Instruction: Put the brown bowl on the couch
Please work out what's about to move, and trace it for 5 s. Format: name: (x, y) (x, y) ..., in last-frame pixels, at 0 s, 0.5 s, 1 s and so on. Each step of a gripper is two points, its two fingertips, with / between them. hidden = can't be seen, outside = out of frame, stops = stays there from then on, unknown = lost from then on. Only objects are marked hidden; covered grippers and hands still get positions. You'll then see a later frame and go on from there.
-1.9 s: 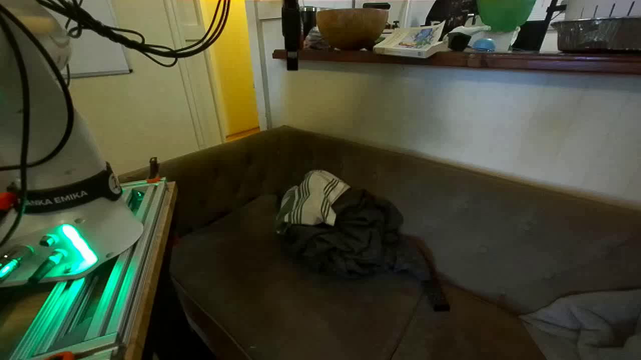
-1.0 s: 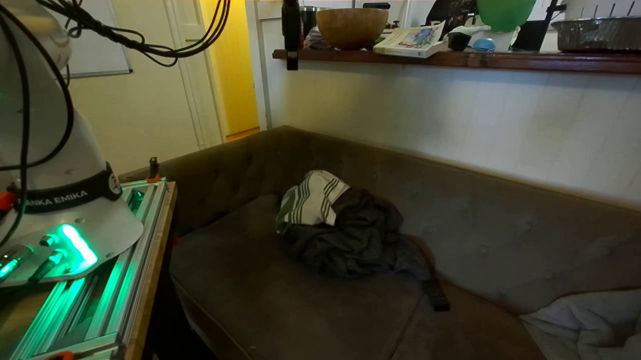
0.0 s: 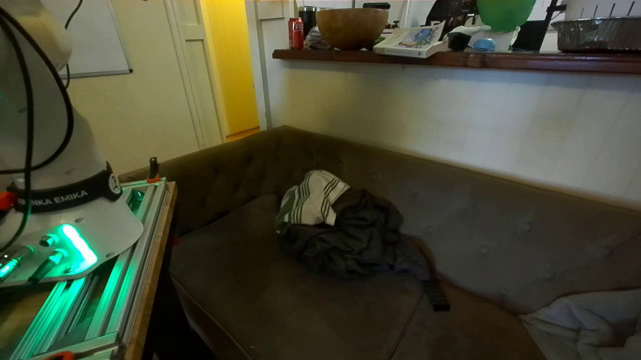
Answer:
gripper: outside outside outside outside outside outside outside (356, 10)/outside (354, 13)/outside (348, 22)/(352, 10) (350, 19)/(351, 12)

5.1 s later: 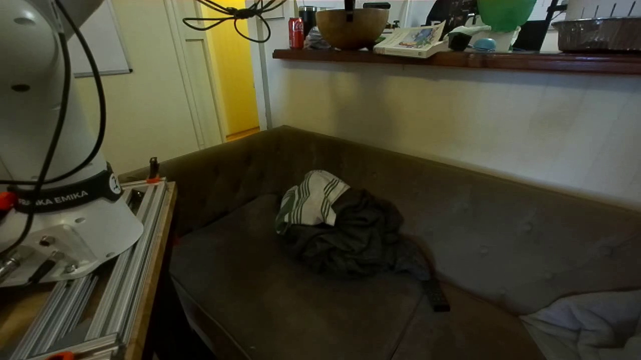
brown wooden bowl: (353, 28) (357, 23) (365, 7) hidden (389, 0) (392, 0) (401, 1) (411, 3) (413, 20) (405, 71) (393, 116)
gripper: (350, 17)/(350, 12) (352, 19)/(352, 17) outside outside outside outside outside outside (356, 20)/(362, 16) (350, 51)/(357, 49) (327, 105)/(332, 105)

